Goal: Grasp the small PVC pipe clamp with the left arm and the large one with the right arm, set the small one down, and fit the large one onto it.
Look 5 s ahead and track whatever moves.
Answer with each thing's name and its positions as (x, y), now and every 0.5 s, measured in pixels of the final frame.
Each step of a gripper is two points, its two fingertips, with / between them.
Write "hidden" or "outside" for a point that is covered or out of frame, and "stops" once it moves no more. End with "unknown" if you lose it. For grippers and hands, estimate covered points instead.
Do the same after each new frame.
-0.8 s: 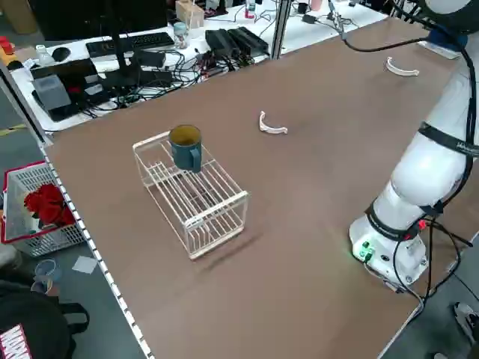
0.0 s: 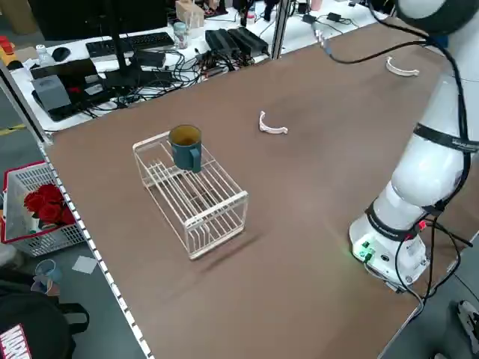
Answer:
small white pipe clamp: (272, 126) (272, 126) (272, 126) (272, 126) (282, 119) (309, 104) (336, 88) (351, 83) (349, 94) (348, 98) (348, 98)
left gripper: (243, 24)/(267, 20) (250, 67)/(270, 62) (258, 110)/(273, 103) (258, 126)/(270, 119) (269, 125)/(277, 119) (296, 109)/(304, 103) (324, 93)/(331, 88) (340, 87)/(346, 82) (338, 96)/(344, 92) (329, 85)/(336, 80) (314, 60)/(324, 54)

